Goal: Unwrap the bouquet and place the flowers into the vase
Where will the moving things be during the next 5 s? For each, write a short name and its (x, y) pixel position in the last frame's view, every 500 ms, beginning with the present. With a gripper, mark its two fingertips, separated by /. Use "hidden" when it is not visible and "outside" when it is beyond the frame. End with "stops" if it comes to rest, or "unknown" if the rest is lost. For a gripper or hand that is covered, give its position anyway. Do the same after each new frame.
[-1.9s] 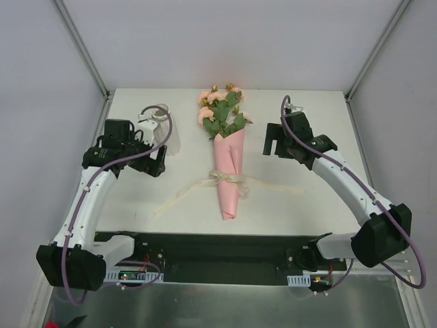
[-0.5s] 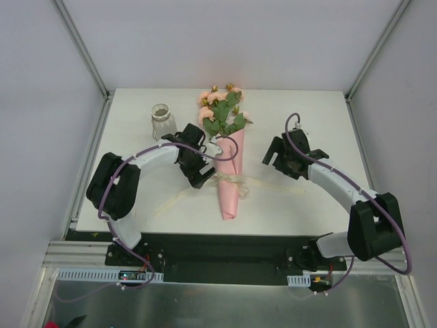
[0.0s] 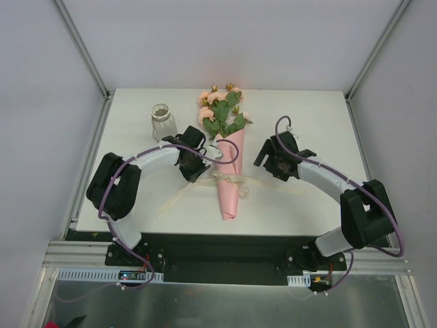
cream ribbon: (229, 184) (229, 184) (228, 183) (227, 182) (219, 181) (214, 180) (213, 180) (213, 180) (212, 178) (210, 179) (209, 180)
robot's left gripper: (193, 178)/(195, 181) (193, 177)/(193, 178) (192, 172)/(192, 173) (189, 170)/(189, 171) (174, 163)/(175, 163) (174, 164)/(175, 165) (174, 164)/(175, 165) (174, 164)/(175, 165) (173, 165)/(173, 166) (140, 159)/(141, 159) (122, 158)/(126, 160)
robot's right gripper: (255, 164)/(274, 174) (247, 172)/(263, 183) (245, 170)/(252, 177) (266, 181)/(266, 181) (278, 178)/(286, 184) (229, 167)/(244, 164) (223, 179)/(233, 176) (228, 179)/(232, 178) (233, 172)/(233, 172) (261, 158)/(261, 158) (304, 166)/(304, 166)

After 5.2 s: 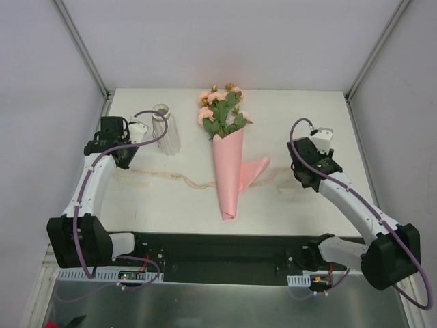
cream ribbon: (208, 181) (211, 182) (215, 183) stops
robot's left gripper: (120, 160)/(125, 163) (108, 155)/(132, 168) (113, 147)/(140, 156) (120, 155)/(145, 163) (120, 157)/(145, 165) (120, 160)/(145, 168) stops
robot's right gripper: (313, 166)/(325, 169) (293, 158)/(320, 159) (244, 191)/(266, 176) (231, 216)/(246, 196) (224, 218)/(237, 198) (225, 214)/(237, 195) (228, 205)/(241, 188) (230, 189)/(252, 177) (228, 205)/(249, 190) (223, 203)/(238, 186) (220, 188)/(238, 174)

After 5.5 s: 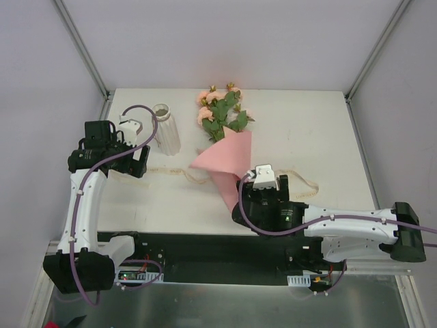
pink wrapping paper: (227, 169) (247, 173) (256, 175) (256, 175) (251, 177) (243, 180) (234, 184) stops
robot's left gripper: (120, 159)/(145, 169) (120, 157)/(144, 167) (118, 155)/(143, 165) (118, 156)/(143, 165) (118, 157)/(143, 167) (108, 151)/(136, 158) (99, 149)/(128, 156) (119, 149)/(145, 158) (170, 173)/(185, 180) (181, 187)/(192, 191) (188, 191)/(193, 193)
robot's right gripper: (249, 181)/(276, 178) (265, 180)/(292, 185) (285, 162)/(309, 174) (266, 169)/(286, 177) (263, 175)/(268, 176) (203, 169)/(205, 167) (152, 200)/(160, 193) (195, 175)/(210, 165) (255, 155)/(269, 153) (260, 155)/(273, 154) (260, 155)/(273, 153)

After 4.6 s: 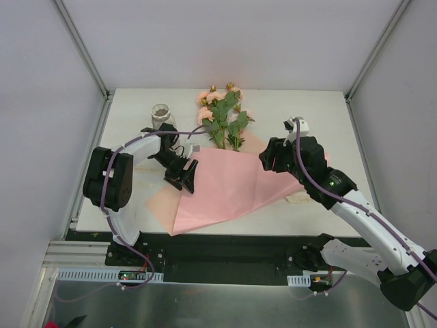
pink wrapping paper: (232, 184) (232, 184) (233, 184) (233, 185) (232, 186) (234, 200) (235, 214) (236, 222) stops
robot's left gripper: (182, 189)/(194, 192) (188, 190)/(192, 191) (189, 185)/(189, 185) (199, 182)/(199, 183) (194, 212)/(194, 213) (189, 216)/(187, 226) (182, 186)/(183, 212) (142, 153)/(161, 167) (121, 166)/(143, 171) (118, 167)/(141, 170) (115, 168)/(138, 169)
robot's right gripper: (260, 155)/(274, 153) (260, 155)/(273, 154) (258, 154)/(269, 153) (260, 140)/(271, 139) (247, 125)/(256, 124) (237, 192)/(243, 189) (245, 228)/(253, 221) (237, 146)/(247, 144) (211, 149)/(217, 146) (211, 147)/(221, 143) (211, 151)/(219, 148)

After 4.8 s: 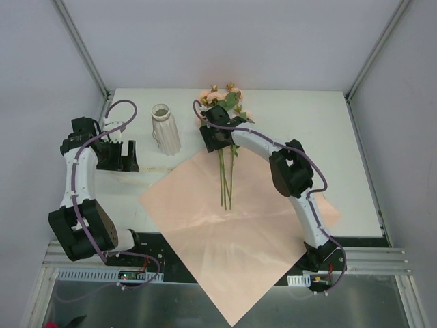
peach rose stem with green bud: (214, 140) (211, 139) (207, 125) (174, 68) (161, 42) (156, 46) (150, 68) (146, 81) stops
long peach rose stem with two large blooms: (216, 139) (217, 141) (218, 150) (218, 150) (218, 150) (218, 150) (218, 150) (218, 150) (218, 150) (219, 150) (219, 145)
long peach rose stem: (227, 137) (225, 139) (221, 147) stops
robot's right gripper: (209, 150)/(219, 147) (213, 150)/(214, 150) (210, 134)/(211, 134) (178, 87)/(178, 87) (157, 60)/(157, 60) (154, 59)/(154, 59) (146, 92)/(157, 82) (175, 119)/(192, 105) (213, 144)/(229, 137) (218, 155)/(229, 150) (223, 155)/(224, 155)

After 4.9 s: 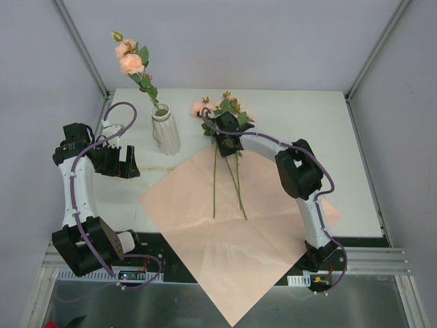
long peach rose stem with two large blooms: (220, 150) (211, 110) (191, 54) (169, 30) (169, 30) (160, 45) (139, 63) (130, 65) stops
robot's right gripper: (223, 155)/(224, 155) (219, 135)/(219, 135) (182, 66)/(182, 66) (163, 46)/(163, 46) (167, 40)/(167, 40) (161, 61)/(161, 61) (160, 113)/(173, 102) (197, 121)/(215, 114) (213, 154)/(226, 149) (226, 147)/(240, 143) (233, 149)/(246, 145)

